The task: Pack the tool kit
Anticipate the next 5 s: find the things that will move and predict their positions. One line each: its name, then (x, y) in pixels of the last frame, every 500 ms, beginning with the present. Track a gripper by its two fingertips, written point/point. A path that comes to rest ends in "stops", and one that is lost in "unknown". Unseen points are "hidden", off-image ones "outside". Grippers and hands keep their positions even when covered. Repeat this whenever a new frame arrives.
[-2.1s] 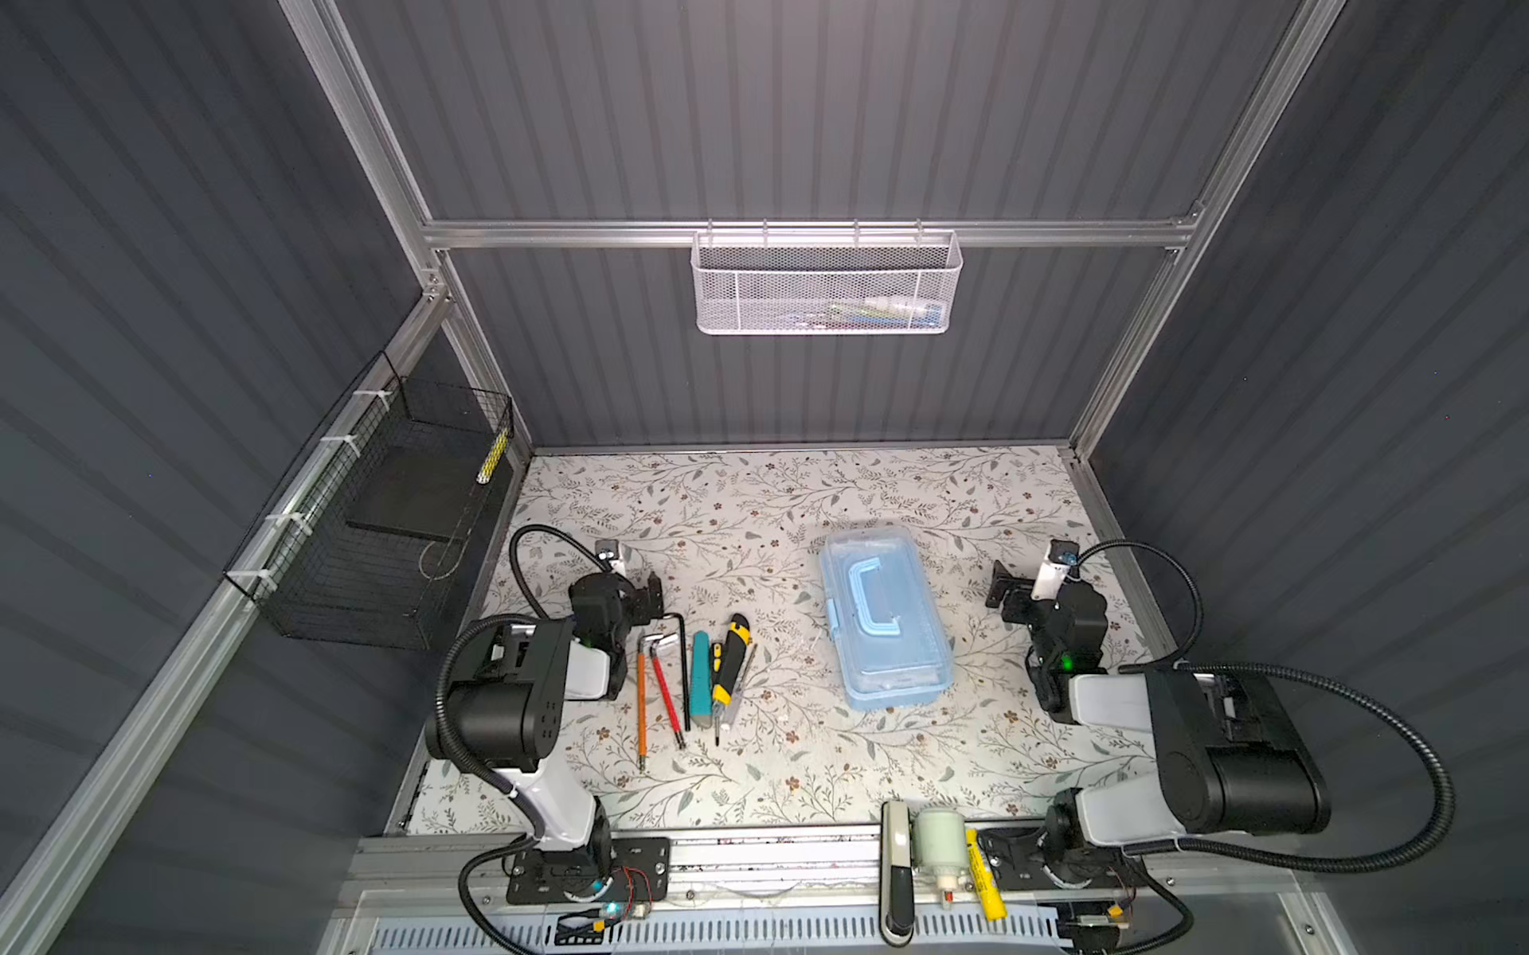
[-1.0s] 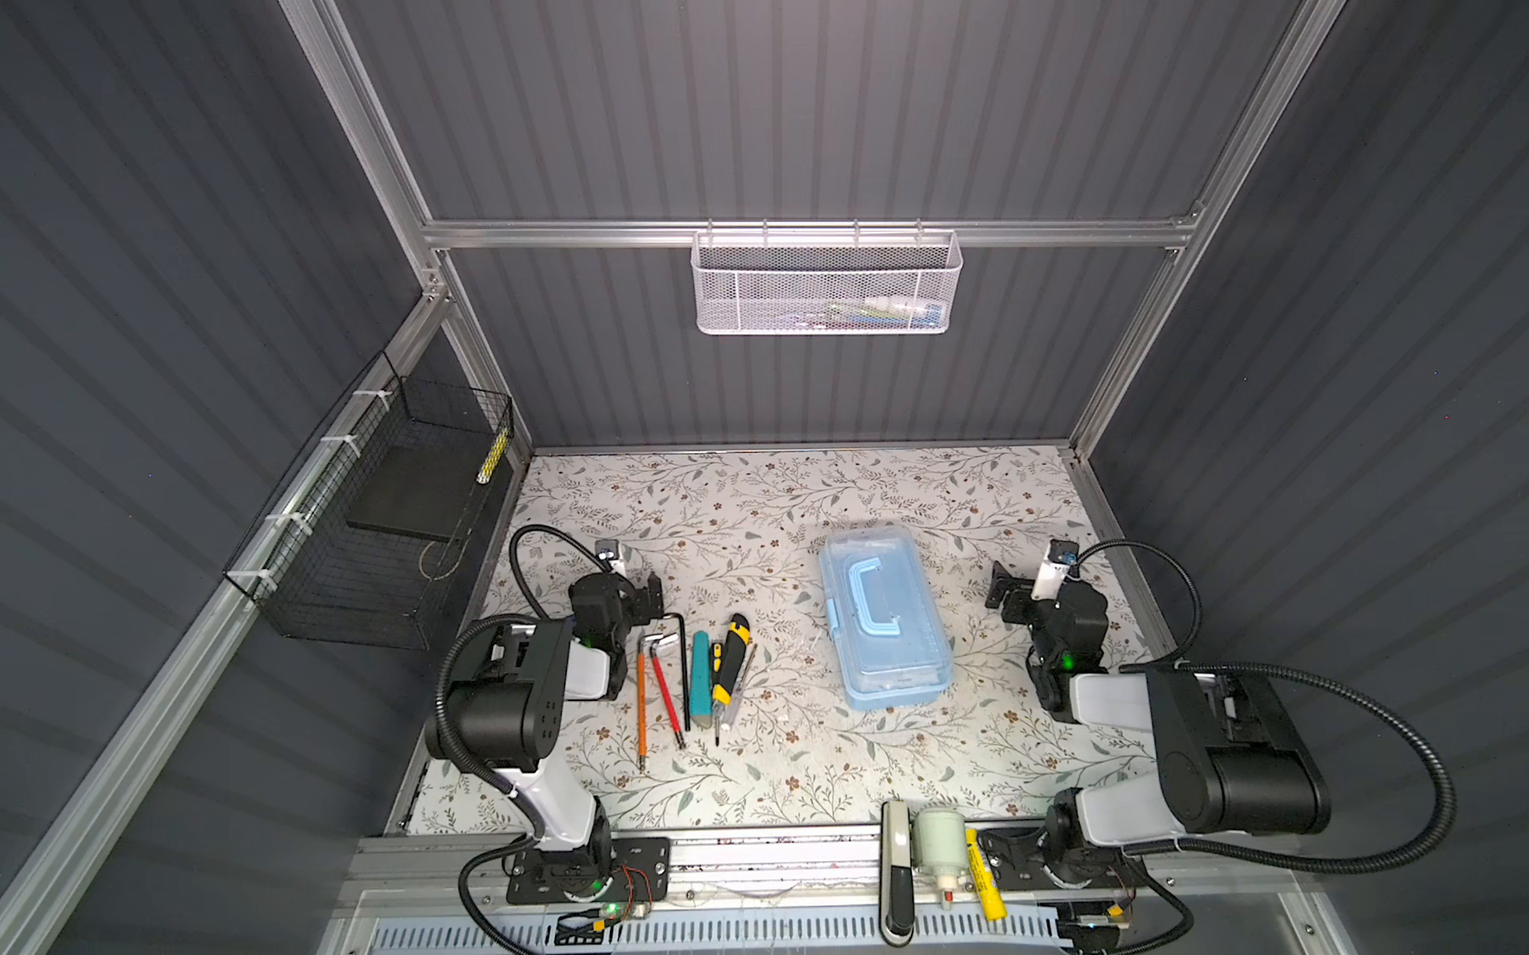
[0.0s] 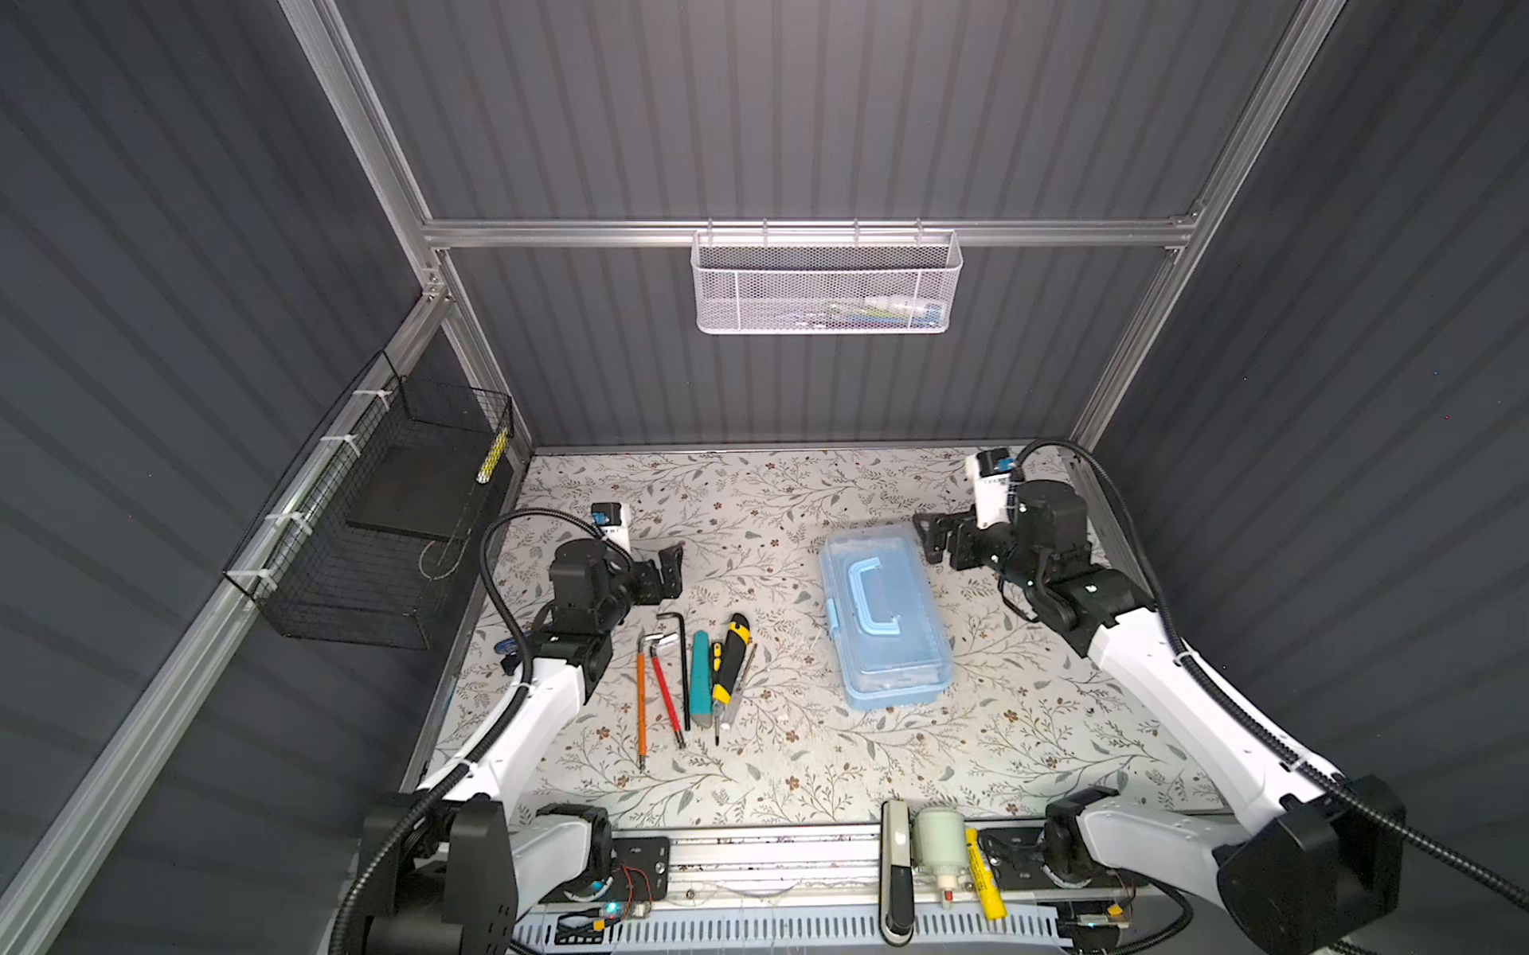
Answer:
robot's left gripper: (622, 550)/(679, 549) (670, 590)/(718, 588) (729, 609)/(776, 616) (740, 616)/(785, 621) (754, 613)/(798, 621) (754, 616)/(799, 626) (747, 613)/(794, 622) (724, 595)/(776, 604) stops
robot's right gripper: (917, 517)/(973, 509) (856, 589)/(905, 579) (829, 611)/(873, 605) (814, 609)/(854, 608) (807, 603)/(839, 607) (822, 588)/(849, 596) (834, 578)/(873, 576) (825, 603)/(870, 585) (819, 601)/(857, 583) (835, 601)/(861, 587) (853, 600)/(865, 596)

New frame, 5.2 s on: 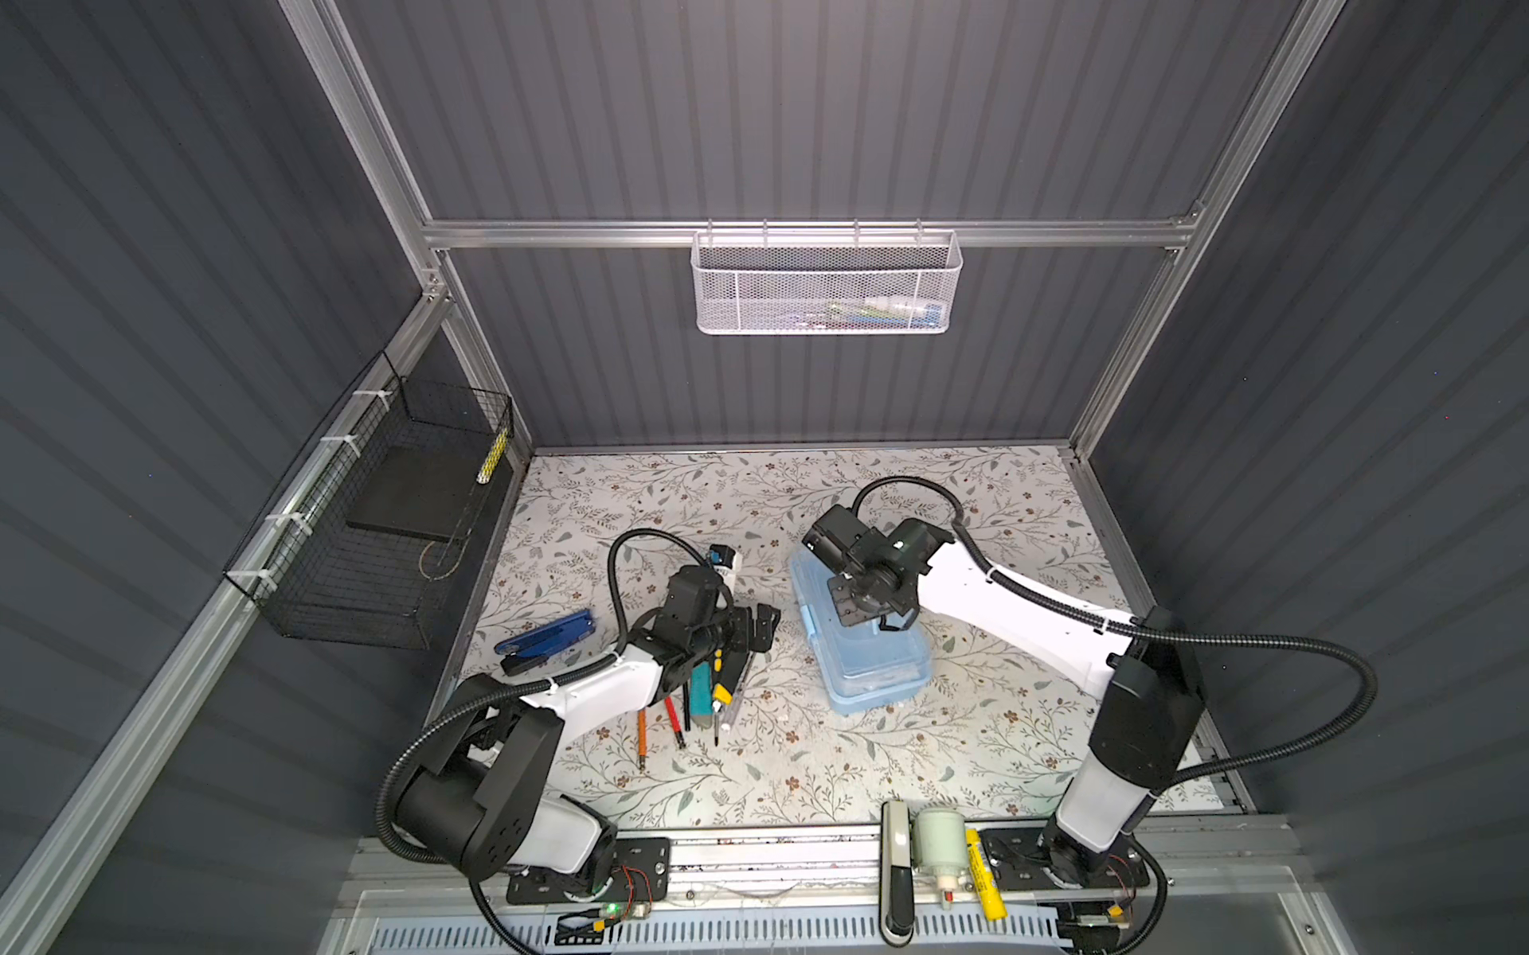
blue toolbox with clear lid: (858, 621) (868, 612) (875, 605) (880, 602) (883, 602) stops
robot's left gripper: (728, 608)/(779, 615) (737, 601)/(786, 605) (746, 574)/(796, 578) (774, 589)/(822, 597) (808, 594)/(852, 599) (825, 579)/(866, 583) (829, 587)/(869, 591) (831, 593)/(870, 598) (839, 592)/(876, 595) (843, 617)/(880, 614) (844, 609)/(880, 607)
robot's right gripper: (861, 598)/(869, 595) (887, 595)/(893, 595) (903, 584)/(906, 587) (916, 584)/(918, 587) (922, 584)/(925, 587) (922, 583)/(925, 585) (915, 578)/(918, 580) (917, 577)/(919, 578) (920, 574)/(924, 575) (909, 569)/(913, 570) (909, 563)/(912, 564)

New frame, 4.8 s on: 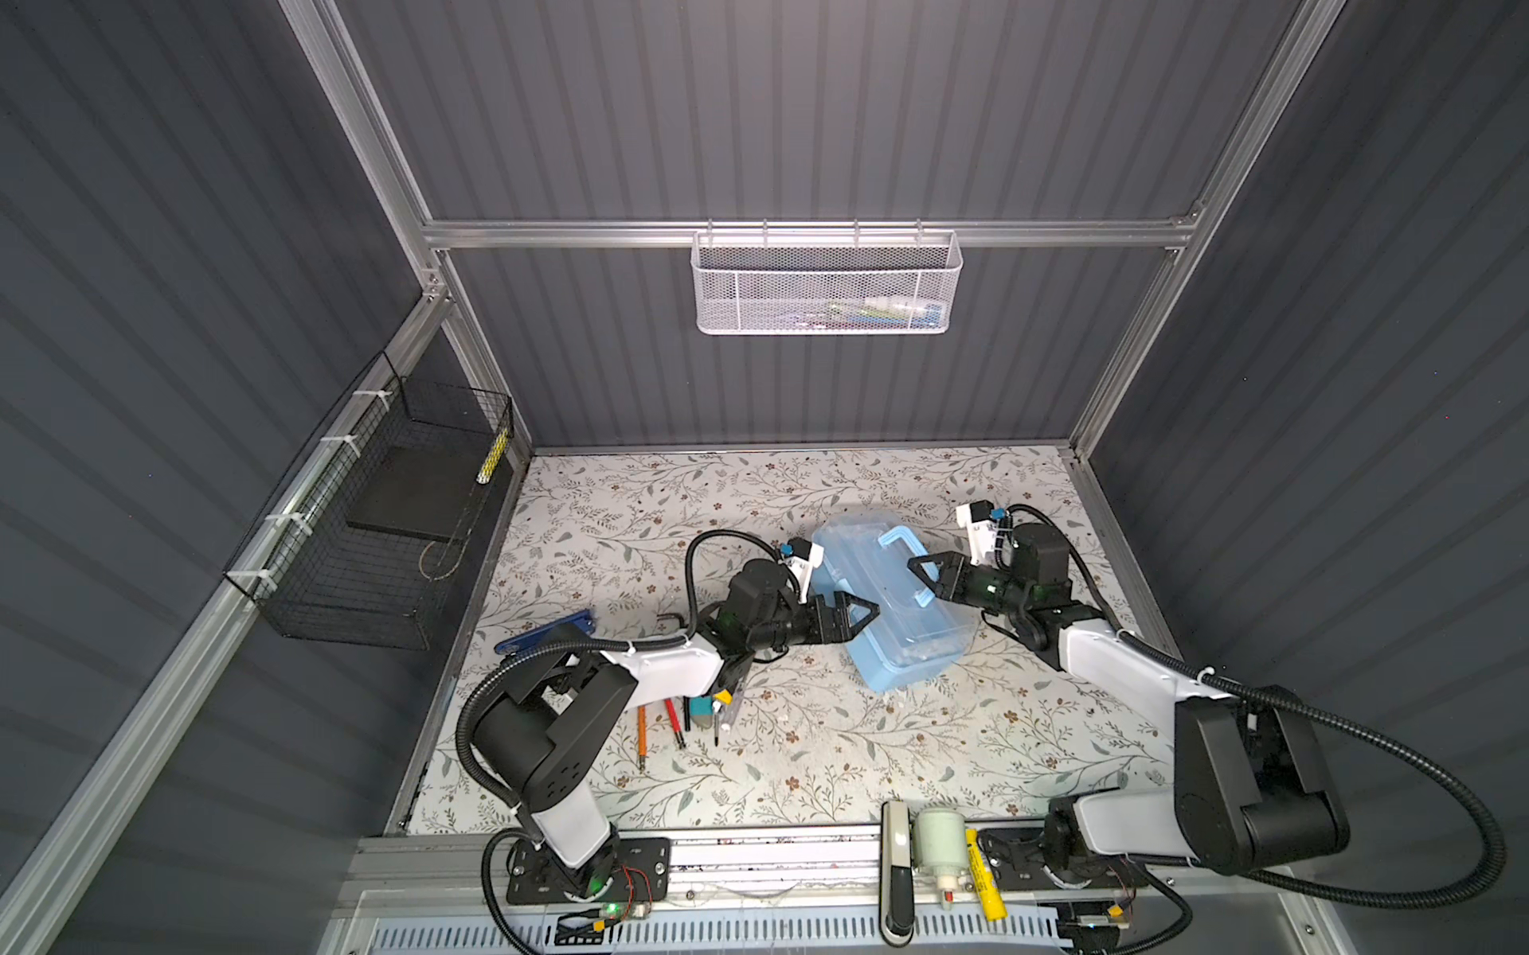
robot's left gripper: (843, 613)/(880, 610) (849, 599)/(884, 598) (852, 591)/(885, 591) (867, 561)/(888, 565) (809, 535)/(855, 542) (790, 556)/(839, 565) (789, 587)/(837, 593) (796, 603)/(842, 608) stops
robot's right gripper: (907, 565)/(911, 566) (914, 556)/(917, 557) (917, 554)/(921, 554) (908, 584)/(912, 584) (912, 589)/(916, 590) (932, 579)/(937, 580) (927, 575)/(932, 577) (939, 562)/(943, 564) stops

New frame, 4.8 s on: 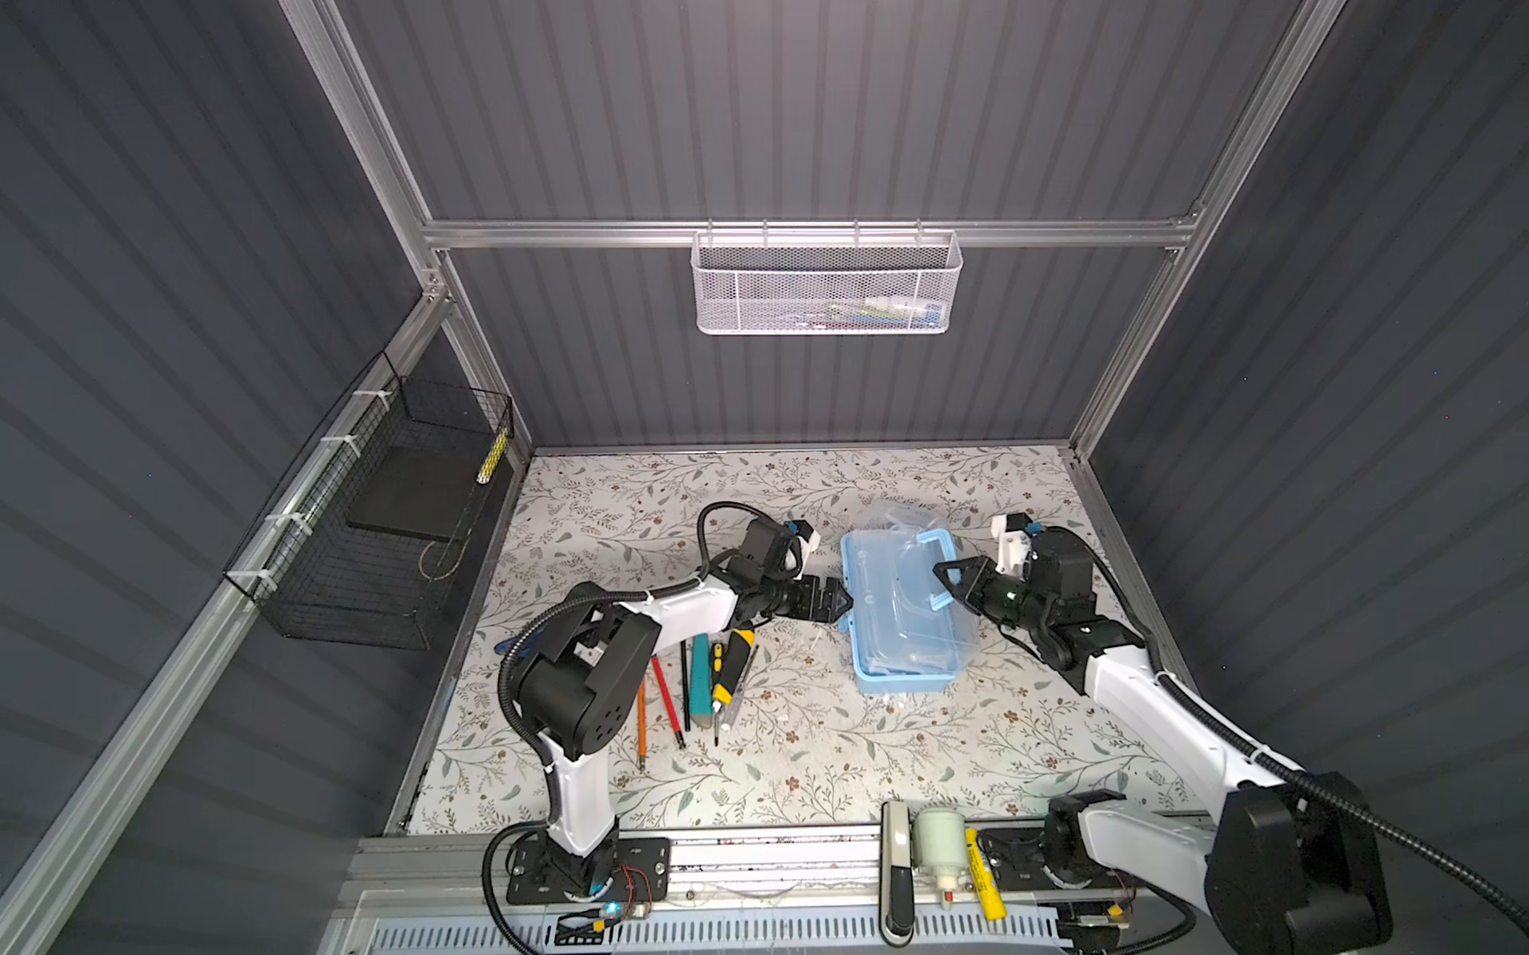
blue toolbox with clear lid: (908, 599) (920, 599) (948, 592) (968, 599) (952, 604) (935, 599) (927, 599) (927, 599) (929, 599) (942, 603) (956, 606)
robot's right gripper: (936, 568)/(940, 570) (976, 569)/(980, 572) (1020, 580)/(1024, 583) (1028, 580)/(1033, 583) (983, 566)/(986, 569) (974, 559)/(976, 562) (969, 561)/(971, 564) (969, 562)/(971, 565) (969, 564)/(971, 567) (1018, 566)/(1026, 573) (1047, 565)/(1065, 583)

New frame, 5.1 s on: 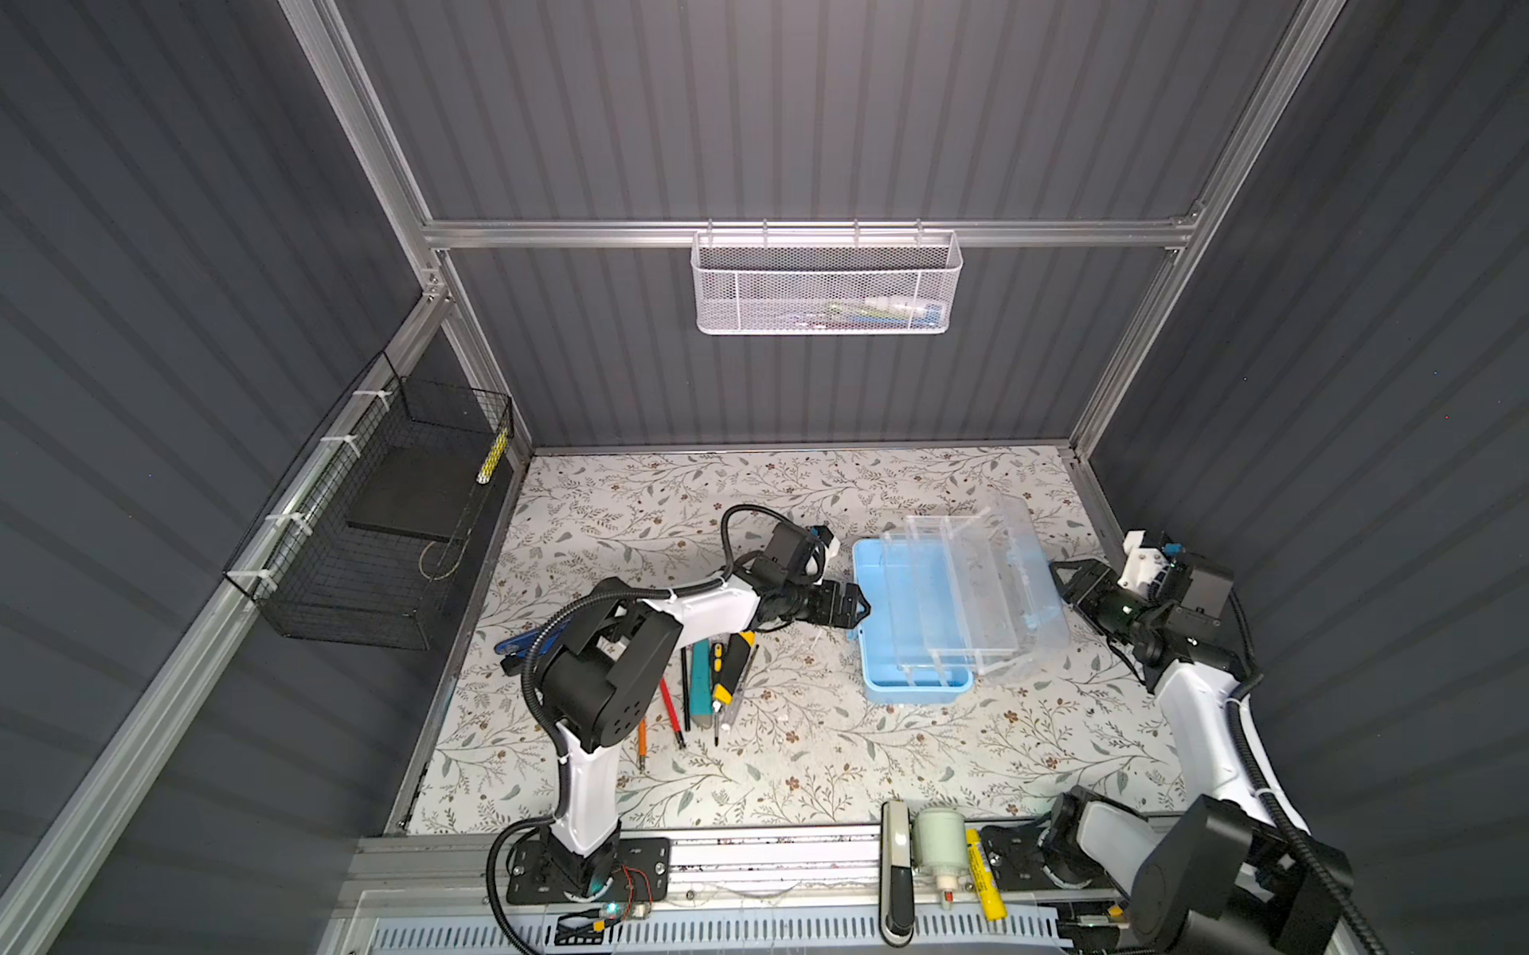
robot's left gripper: (819, 603)/(865, 609) (820, 603)/(866, 609) (818, 596)/(864, 603) (653, 533)/(712, 526) (604, 621)/(664, 608) stops
robot's right gripper: (1051, 566)/(1068, 585) (1077, 578)/(1091, 599) (1089, 576)/(1104, 596) (886, 568)/(914, 569) (757, 664)/(791, 657) (725, 664)/(756, 656) (716, 663)/(748, 655) (741, 648)/(772, 636) (729, 640)/(756, 629) (734, 700)/(763, 684) (748, 704)/(773, 690)

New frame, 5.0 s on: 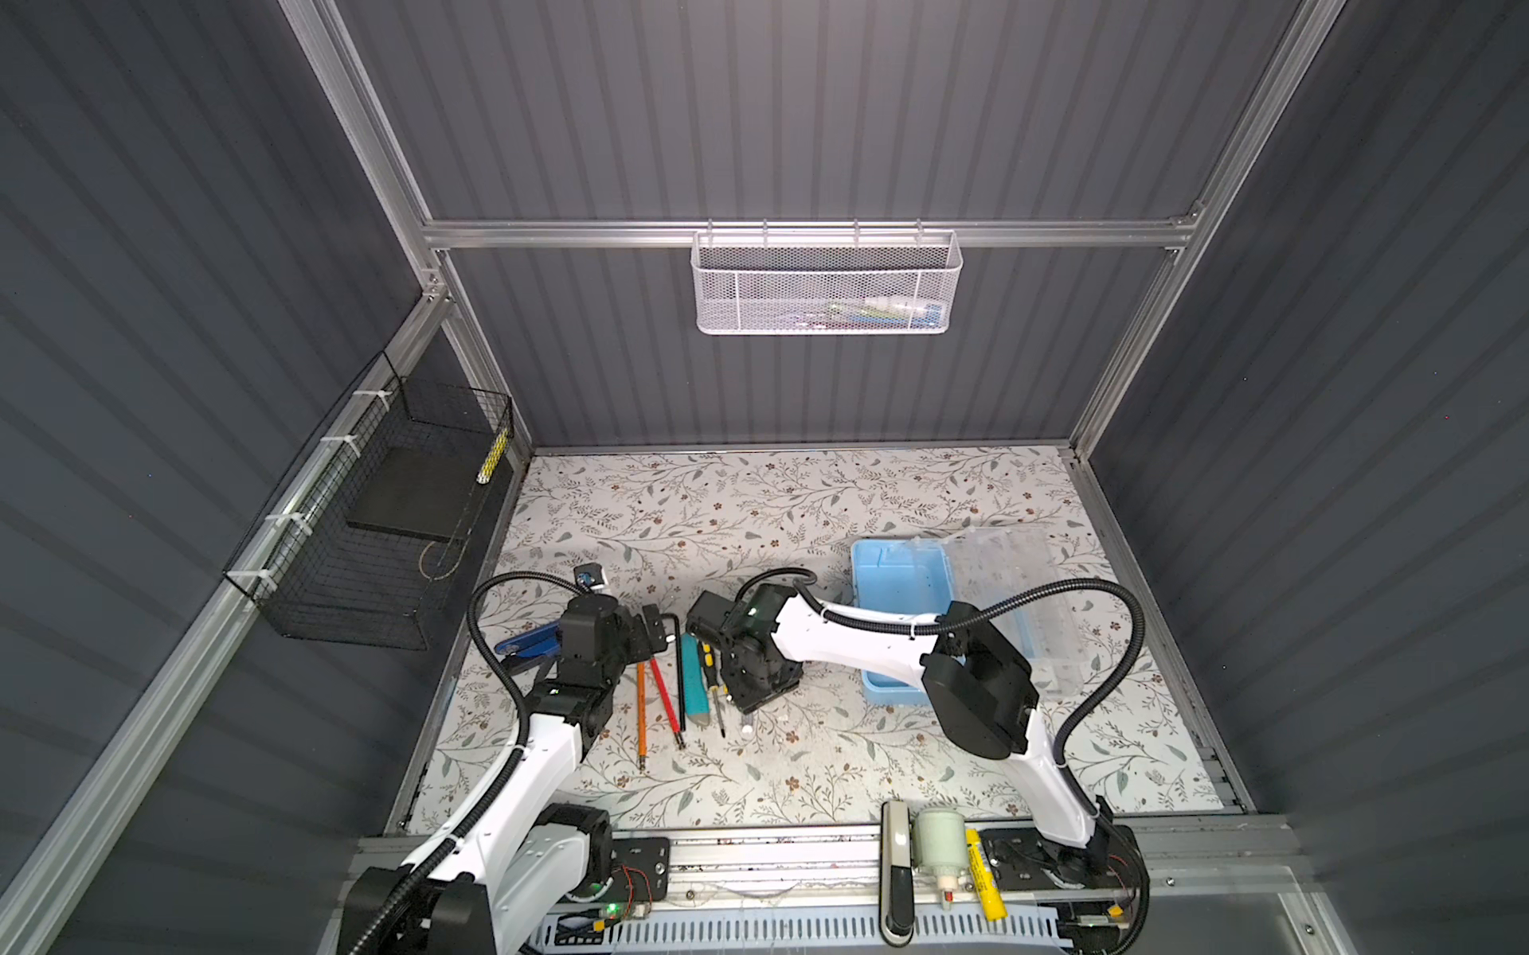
small clear-handled screwdriver: (745, 692) (745, 692) (741, 690) hidden hidden hidden hidden hidden (999, 628) hidden hidden
robot's right gripper: (748, 703)/(774, 690) (749, 706)/(777, 691) (735, 711)/(765, 694) (729, 702)/(760, 686) (742, 718)/(772, 701) (759, 713)/(771, 706) (798, 671)/(807, 668) (966, 587)/(978, 585) (993, 609)/(1005, 607) (983, 609)/(1017, 604) (846, 575)/(884, 563)

